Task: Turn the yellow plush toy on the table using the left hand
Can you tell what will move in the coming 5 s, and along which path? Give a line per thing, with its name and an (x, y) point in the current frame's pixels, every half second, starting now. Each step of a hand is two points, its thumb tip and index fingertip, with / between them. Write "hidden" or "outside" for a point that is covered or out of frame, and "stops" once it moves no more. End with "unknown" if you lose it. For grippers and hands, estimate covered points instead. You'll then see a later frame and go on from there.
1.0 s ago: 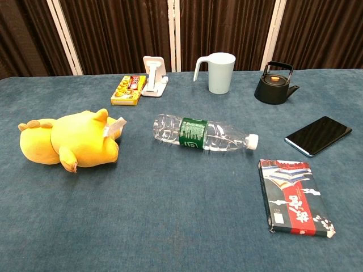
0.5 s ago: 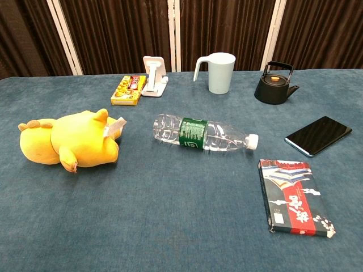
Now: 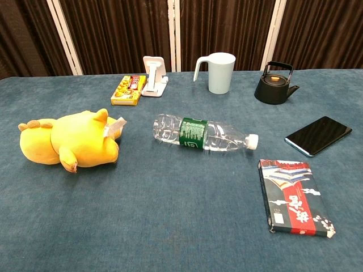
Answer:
yellow plush toy: (73, 140) (73, 140) (73, 140) (73, 140) (83, 141) (84, 141) (76, 138) (79, 139) (88, 142) (87, 141) (76, 137)
left robot hand: outside outside (0, 116)/(30, 95) (40, 130)/(73, 113) (65, 136)/(95, 116) (72, 134)/(103, 113) (61, 129)/(90, 110) (51, 133)/(82, 113) (68, 138)/(99, 116) (66, 139)/(99, 117) (39, 132)/(70, 111)

